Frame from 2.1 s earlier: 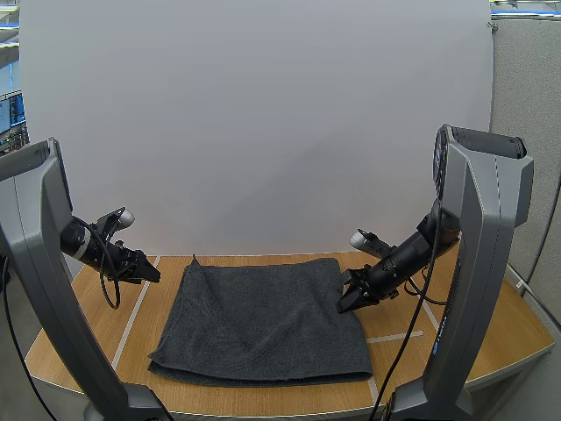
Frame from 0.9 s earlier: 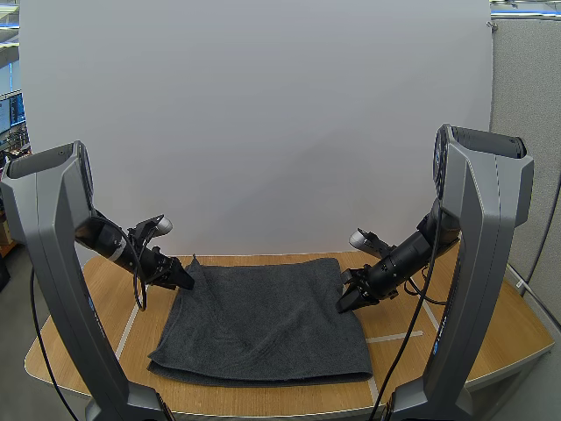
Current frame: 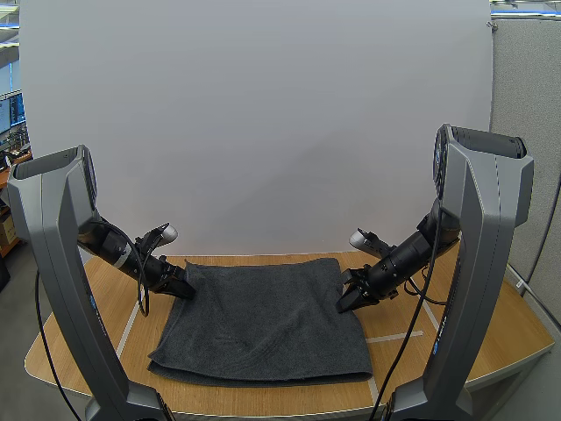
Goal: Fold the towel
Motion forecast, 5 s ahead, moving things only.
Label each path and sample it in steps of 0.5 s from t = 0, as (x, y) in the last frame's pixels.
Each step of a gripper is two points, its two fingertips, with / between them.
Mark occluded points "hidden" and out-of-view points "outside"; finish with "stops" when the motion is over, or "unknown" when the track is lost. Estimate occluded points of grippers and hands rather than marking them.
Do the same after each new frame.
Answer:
robot's left gripper: (189, 294)/(196, 293) (181, 304)/(182, 304) (177, 305)/(180, 305) (170, 296)/(188, 294) (163, 265)/(183, 266) (163, 265)/(183, 266) (187, 259)/(189, 259) (200, 286)/(200, 286) (192, 291)/(192, 291) (196, 283)/(196, 283) (191, 242)/(198, 243)
robot's right gripper: (341, 309)/(341, 309) (341, 309)/(341, 309) (341, 309)/(341, 309) (341, 309)/(341, 309) (341, 299)/(344, 300) (334, 298)/(357, 303) (318, 264)/(319, 264) (315, 284)/(315, 284) (327, 290)/(327, 290) (328, 283)/(328, 283) (344, 260)/(348, 259)

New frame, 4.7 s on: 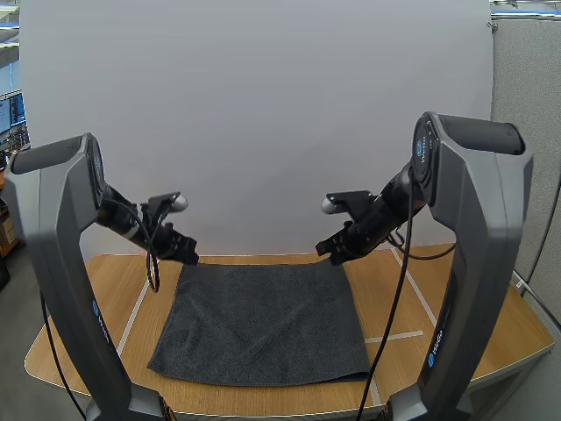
dark gray towel: (260, 325) (260, 325) (260, 325) (260, 325) (260, 325) (260, 325) (260, 325) (260, 325) (257, 325) (253, 326) (246, 327)
robot's left gripper: (196, 265)/(198, 265) (187, 226)/(195, 227) (169, 187)/(178, 190) (177, 114)/(188, 119) (158, 43)/(172, 51) (203, 75)/(217, 83) (168, 118)/(186, 118) (159, 115)/(177, 117) (150, 143)/(169, 145) (137, 166)/(157, 170) (132, 171)/(152, 176)
robot's right gripper: (332, 266)/(332, 266) (340, 253)/(366, 253) (335, 250)/(361, 252) (337, 257)/(363, 257) (335, 253)/(360, 254) (329, 259)/(351, 261) (325, 265)/(344, 266) (328, 263)/(338, 264) (322, 263)/(322, 263) (292, 249)/(293, 249) (248, 255)/(249, 255)

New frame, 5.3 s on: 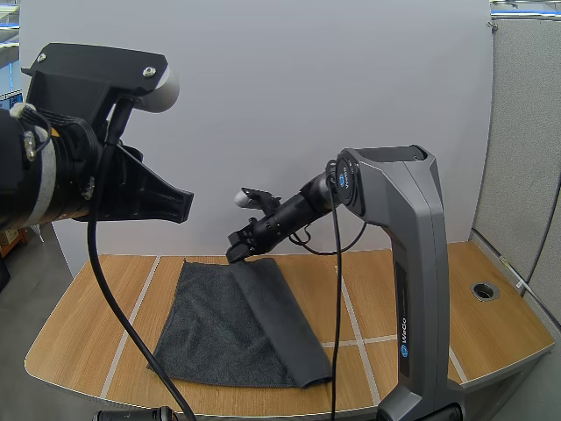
dark gray towel: (239, 326) (227, 322) (220, 322) (217, 322) stops
robot's left gripper: (124, 174)/(144, 179) (117, 177)/(137, 183) (115, 175)/(135, 182) (113, 175)/(134, 181) (105, 177)/(126, 183) (107, 175)/(127, 185) (146, 270)/(162, 279) (161, 303)/(182, 313) (167, 304)/(188, 308) (133, 321)/(159, 324) (156, 341)/(180, 348)
robot's right gripper: (235, 257)/(235, 257) (205, 246)/(206, 246) (187, 248)/(187, 248) (182, 264)/(182, 263) (170, 268)/(190, 262) (189, 234)/(210, 232) (260, 222)/(260, 222) (320, 228)/(320, 228) (323, 251)/(323, 251) stops

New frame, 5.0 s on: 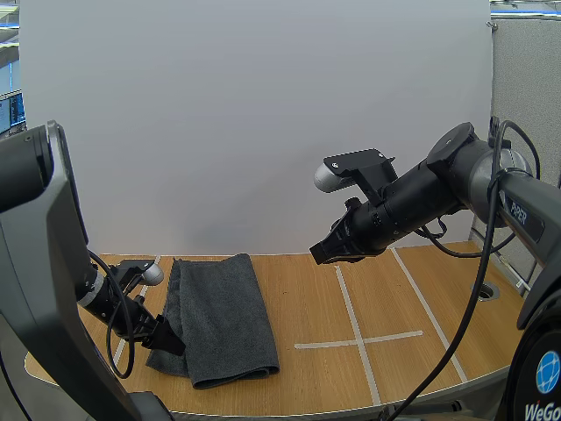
robot's left gripper: (156, 341)/(180, 348) (174, 345)/(198, 344) (175, 346)/(198, 343) (194, 357)/(217, 353) (201, 357)/(206, 356) (190, 336)/(190, 336) (161, 332)/(161, 332) (157, 332)/(164, 332) (145, 316)/(170, 318) (140, 268)/(163, 268) (158, 270)/(179, 269)
robot's right gripper: (321, 255)/(321, 255) (321, 255)/(321, 255) (321, 255)/(321, 255) (321, 255)/(321, 255) (320, 254)/(320, 254) (320, 254)/(320, 254) (320, 254)/(320, 254) (320, 253)/(320, 253) (315, 249)/(315, 249) (269, 278)/(269, 278) (235, 355)/(235, 355)

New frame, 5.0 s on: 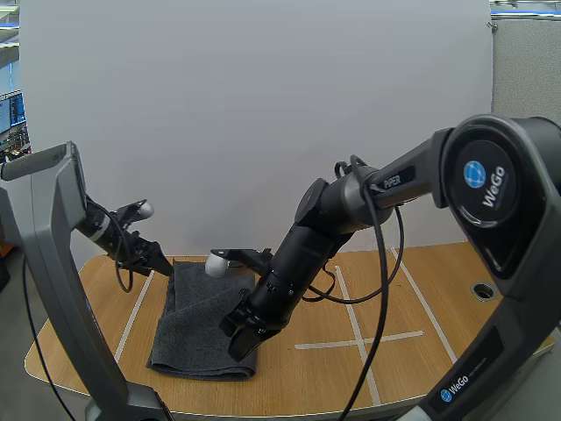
robot's left gripper: (157, 271)/(178, 270) (163, 266)/(183, 266) (166, 274)/(186, 271) (177, 279)/(198, 275) (180, 284)/(200, 281) (177, 283)/(198, 281) (188, 280)/(189, 280) (182, 264)/(182, 264) (181, 266)/(185, 266) (173, 244)/(193, 243) (162, 188)/(185, 191)
robot's right gripper: (235, 354)/(235, 354) (237, 365)/(237, 365) (235, 377)/(235, 377) (234, 377)/(234, 377) (233, 378)/(233, 378) (233, 378)/(233, 378) (233, 378)/(233, 378) (233, 378)/(233, 378) (233, 378)/(233, 378) (233, 378)/(233, 378) (246, 320)/(246, 320)

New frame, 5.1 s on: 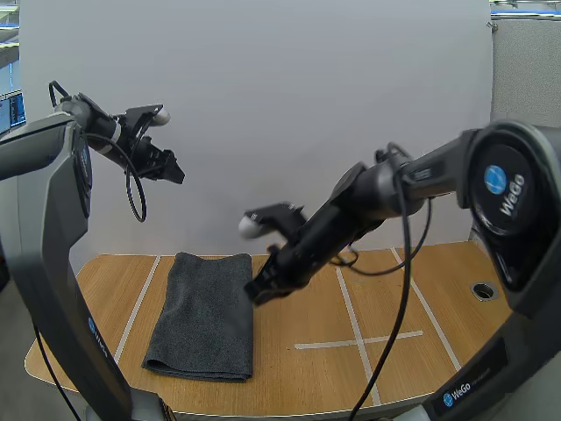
robot's left gripper: (161, 180)/(185, 183) (158, 160)/(184, 164) (155, 69)/(189, 85) outside/(185, 7) outside (109, 92)/(168, 92) (102, 127)/(163, 129) (97, 148)/(158, 151) stops
robot's right gripper: (250, 312)/(250, 312) (262, 262)/(278, 257) (251, 238)/(271, 240) (246, 256)/(263, 260) (247, 252)/(264, 254) (245, 254)/(261, 256) (233, 260)/(249, 262) (242, 262)/(257, 263) (247, 262)/(264, 263) (243, 263)/(259, 264) (250, 265)/(250, 265)

